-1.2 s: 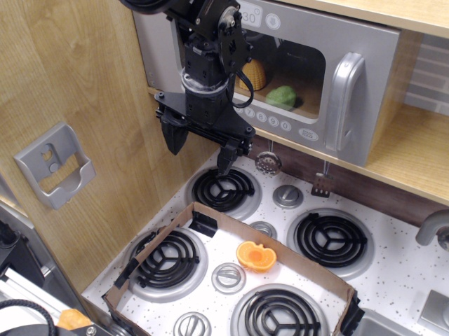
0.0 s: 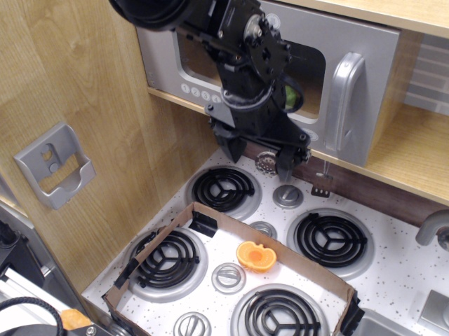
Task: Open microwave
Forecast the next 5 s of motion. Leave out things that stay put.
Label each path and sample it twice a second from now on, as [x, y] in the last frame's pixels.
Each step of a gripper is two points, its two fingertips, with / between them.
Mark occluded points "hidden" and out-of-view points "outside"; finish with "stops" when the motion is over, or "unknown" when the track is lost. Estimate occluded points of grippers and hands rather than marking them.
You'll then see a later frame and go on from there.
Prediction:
gray microwave door: [258, 69] [258, 69] [258, 69] [258, 69] [256, 71] [253, 75] [250, 78] stops
black robot gripper: [234, 162]/[283, 181] [276, 140]/[330, 160] [300, 119]/[355, 140] [297, 107]/[346, 130] [304, 135]/[331, 148] [287, 141]/[324, 156] [271, 146]/[317, 164] [263, 177]/[322, 195] [300, 213]/[369, 236] [378, 217]/[428, 248] [413, 198]/[447, 236]

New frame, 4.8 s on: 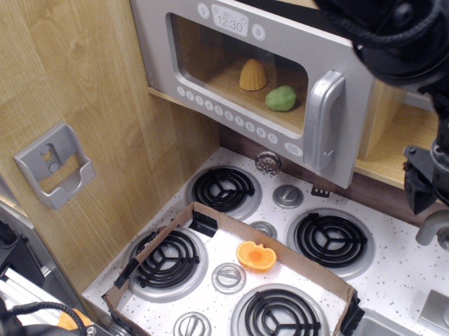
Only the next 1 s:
black robot gripper: [417, 213]/[448, 249] [401, 180]/[436, 220] [362, 181]/[400, 222]

